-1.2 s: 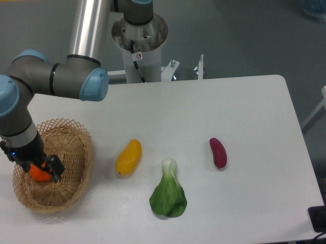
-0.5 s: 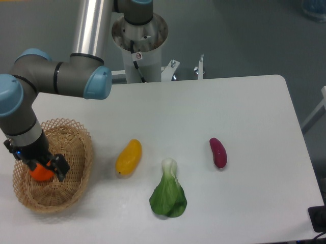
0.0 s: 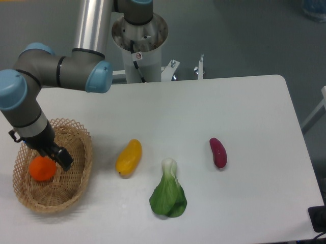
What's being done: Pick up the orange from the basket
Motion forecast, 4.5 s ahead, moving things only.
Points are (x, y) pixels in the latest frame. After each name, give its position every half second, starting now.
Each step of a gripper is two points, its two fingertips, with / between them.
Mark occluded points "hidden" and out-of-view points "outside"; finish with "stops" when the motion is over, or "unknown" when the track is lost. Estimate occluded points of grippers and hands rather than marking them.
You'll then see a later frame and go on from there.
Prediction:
orange: (42, 169) (42, 169) (42, 169) (42, 169) (42, 169) (42, 171) (37, 174) (61, 176) (127, 171) (165, 165)
gripper: (69, 168)/(47, 156) (63, 167)/(47, 150) (58, 165)/(43, 149) (56, 169)/(39, 154) (54, 172)/(36, 157) (49, 174)/(38, 164) (45, 174)/(36, 166) (53, 177)/(41, 169) (140, 172)/(125, 164) (180, 163)/(165, 155)

